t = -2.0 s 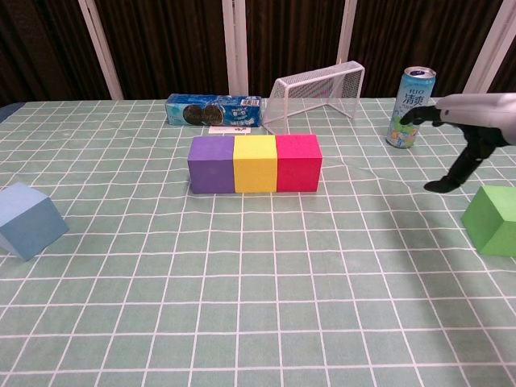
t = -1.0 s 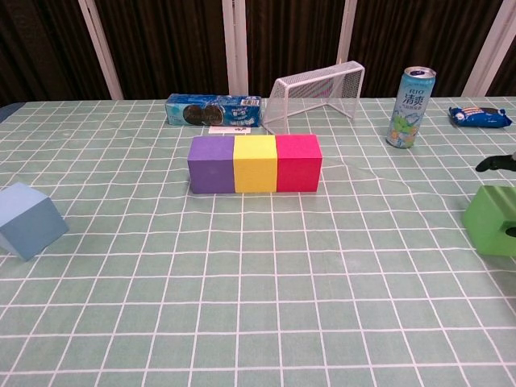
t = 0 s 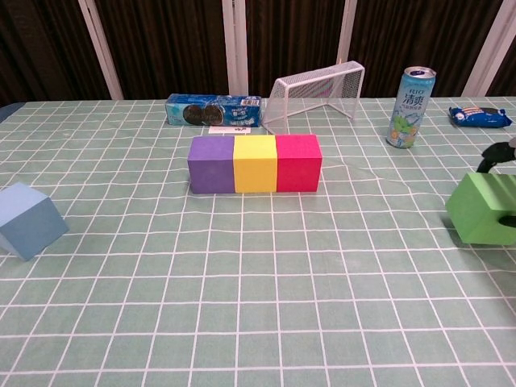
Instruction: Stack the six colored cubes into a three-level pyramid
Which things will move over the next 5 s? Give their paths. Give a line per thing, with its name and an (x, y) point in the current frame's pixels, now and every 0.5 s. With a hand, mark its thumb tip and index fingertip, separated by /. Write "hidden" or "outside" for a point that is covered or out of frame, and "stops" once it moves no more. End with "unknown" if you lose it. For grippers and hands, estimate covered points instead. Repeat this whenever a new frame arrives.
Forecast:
green cube: (486, 208) (427, 164) (389, 152) (383, 156) (386, 161) (383, 163) (380, 164) (380, 165) (380, 166) (378, 166) (371, 140)
right robot hand: (500, 220)/(480, 174) (437, 177)/(418, 129) (396, 162)/(380, 118) (385, 165)/(374, 125) (387, 169)/(377, 132) (389, 171)/(378, 130) (391, 173)/(379, 127) (389, 171)/(379, 134) (383, 171)/(376, 139) (381, 171)/(374, 139) (375, 146)/(368, 111)

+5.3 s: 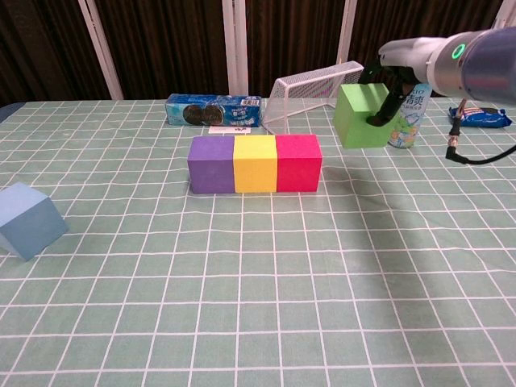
green cube: (364, 115) (326, 86) (287, 109) (280, 114) (280, 122) (280, 125) stops
right robot hand: (369, 121)/(361, 85) (327, 89)/(323, 53) (285, 111)/(287, 77) (276, 117)/(281, 82) (275, 126)/(280, 92) (276, 130)/(280, 95) stops

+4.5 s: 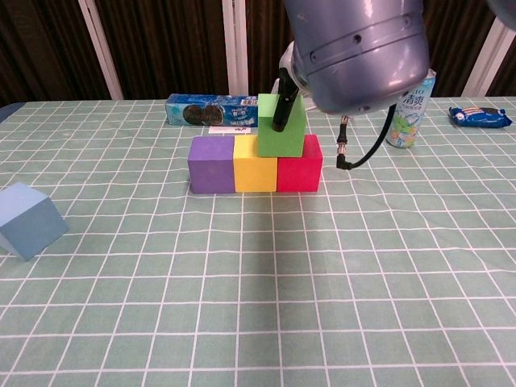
left robot hand: outside outside outside outside outside outside outside outside (0, 216)/(16, 149) (0, 228)/(39, 162) (0, 237)/(31, 187)
right robot hand: (277, 129)/(281, 95) (275, 132)/(280, 98) (272, 136)/(277, 94) (267, 134)/(271, 85) (370, 98)/(372, 38) (501, 106)/(500, 35) outside outside outside outside outside

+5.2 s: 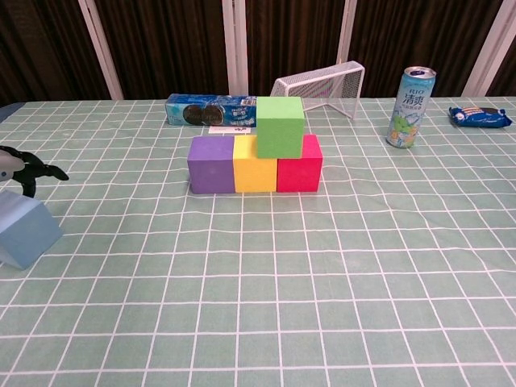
light blue cube: (17, 228) (34, 182) (72, 148) (95, 153) (118, 160) (117, 170) (117, 173) (117, 173) (117, 173) (118, 172) (115, 151)
left robot hand: (0, 240)/(28, 197) (17, 200)/(34, 148) (68, 162)/(63, 118) (94, 165)/(85, 126) (116, 172)/(109, 134) (114, 179)/(113, 139) (101, 174)/(112, 131) (87, 178)/(109, 134) (94, 187)/(117, 142) (104, 182)/(118, 144) (100, 157)/(111, 122)

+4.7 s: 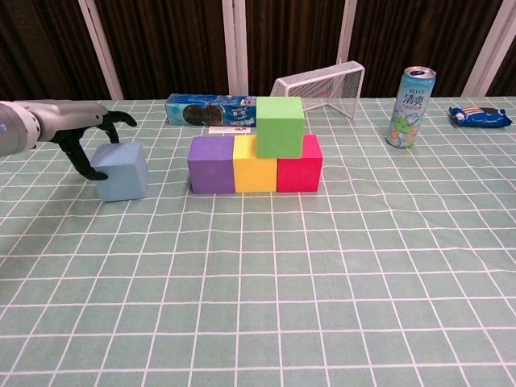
light blue cube: (119, 171) (113, 137) (133, 113) (182, 110) (209, 115) (214, 120) (225, 127) (231, 126) (232, 127) stops
left robot hand: (106, 177)/(116, 144) (97, 144)/(108, 108) (115, 119)/(126, 82) (166, 115)/(175, 79) (197, 118)/(203, 83) (202, 123)/(209, 90) (214, 131)/(221, 98) (220, 129)/(226, 95) (223, 131)/(228, 98) stops

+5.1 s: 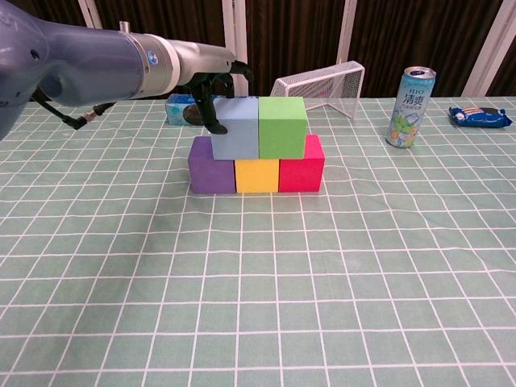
left robot hand: (226, 131)/(231, 98) (226, 131)/(231, 98) (228, 131)/(232, 98) (225, 141)/(234, 98) (213, 140)/(235, 81) (184, 125)/(207, 53) (86, 126)/(108, 29) (9, 153)/(26, 44) outside outside outside

